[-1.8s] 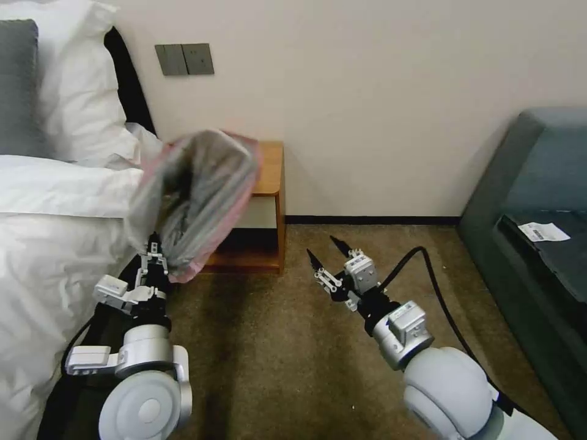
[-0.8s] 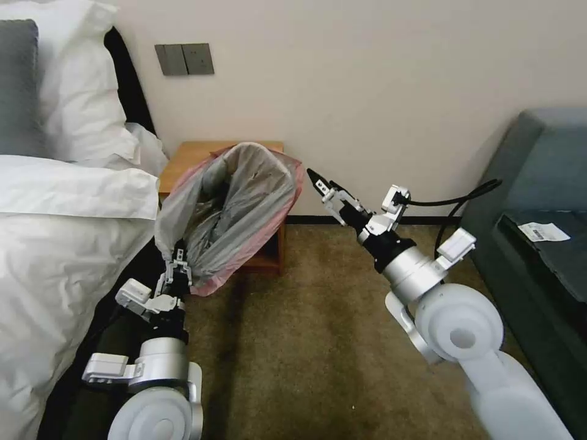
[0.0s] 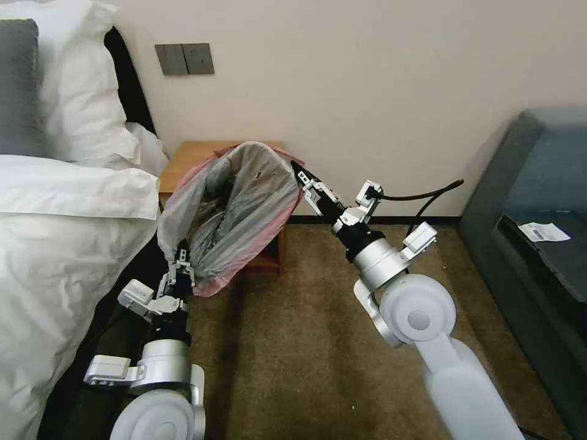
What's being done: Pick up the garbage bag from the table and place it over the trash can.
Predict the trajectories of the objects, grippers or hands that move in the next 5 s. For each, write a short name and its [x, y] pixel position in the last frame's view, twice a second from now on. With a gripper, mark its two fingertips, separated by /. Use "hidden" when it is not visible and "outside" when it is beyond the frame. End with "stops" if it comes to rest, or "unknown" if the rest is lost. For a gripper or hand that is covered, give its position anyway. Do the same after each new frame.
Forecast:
gray garbage bag with pink edge: [229, 214] [236, 212] [247, 213] [262, 216] [275, 221] [280, 224] [267, 224] [260, 228] [262, 252] [265, 266] [270, 270]
light green trash can: [227, 219] [234, 217] [246, 216] [263, 220] [275, 225] [280, 227] [266, 228] [259, 232] [261, 256] [265, 269] [270, 274]
robot's left gripper: [181, 242]/[183, 239] [183, 239]/[185, 236] [193, 239]/[195, 236] [205, 238]/[207, 235] [210, 236]/[212, 232] [211, 235]/[213, 231] [194, 235]/[197, 231] [196, 245]/[199, 242] [208, 256]/[213, 255] [216, 262]/[221, 262] [222, 266]/[227, 266]
robot's right gripper: [308, 175]/[294, 165] [302, 171]/[300, 170] [312, 177]/[312, 177] [324, 188]/[324, 188] [333, 194]/[333, 194] [347, 204]/[347, 204] [350, 198]/[342, 196] [385, 185]/[357, 184] [336, 189]/[302, 210] [278, 256]/[272, 266] [271, 265]/[270, 266]

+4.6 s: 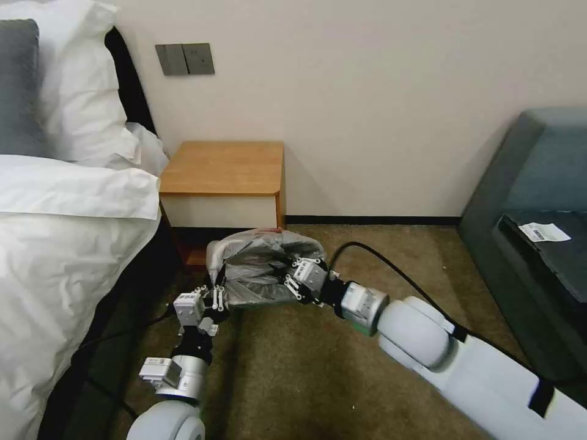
gray garbage bag with pink edge: [265, 268] [272, 271] [279, 274] [281, 276] [278, 277] [276, 285] [288, 303] [298, 328] [297, 327] [296, 316] [296, 310]
light green trash can: [265, 271] [272, 274] [279, 277] [281, 278] [277, 280] [275, 288] [286, 307] [296, 331] [297, 329] [297, 323] [297, 319]
robot's left gripper: [217, 264]/[223, 263] [224, 267]/[229, 267] [236, 270]/[241, 270] [243, 272]/[248, 273] [224, 269]/[229, 269] [219, 276]/[223, 275] [232, 298]/[236, 297] [244, 317]/[248, 317] [246, 316]/[250, 315] [242, 311]/[256, 309] [231, 313]/[262, 308]
robot's right gripper: [275, 260]/[273, 264] [267, 270]/[266, 270] [274, 267]/[274, 267] [271, 262]/[271, 262] [260, 274]/[260, 274] [300, 225]/[299, 225] [345, 194]/[321, 206] [345, 199]/[301, 220] [353, 222]/[310, 230] [351, 243]/[311, 248] [346, 245]/[306, 250]

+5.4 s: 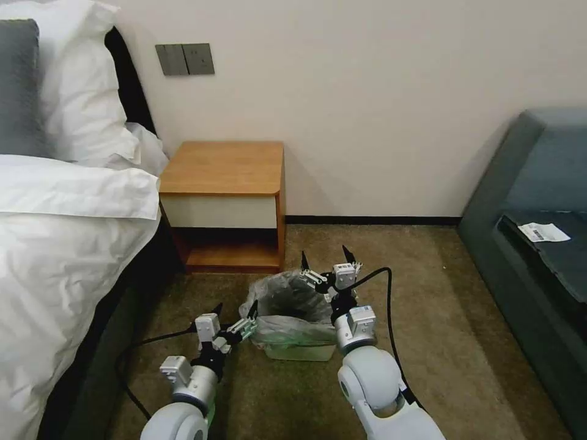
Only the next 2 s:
robot's left gripper: [222, 304]/[256, 300] [211, 287]/[247, 285] [205, 277]/[241, 278] [204, 272]/[240, 273] [203, 271]/[239, 272]
robot's right gripper: [344, 248]/[305, 253] [342, 252]/[303, 256] [353, 263]/[314, 269] [371, 254]/[331, 258] [386, 257]/[347, 261]

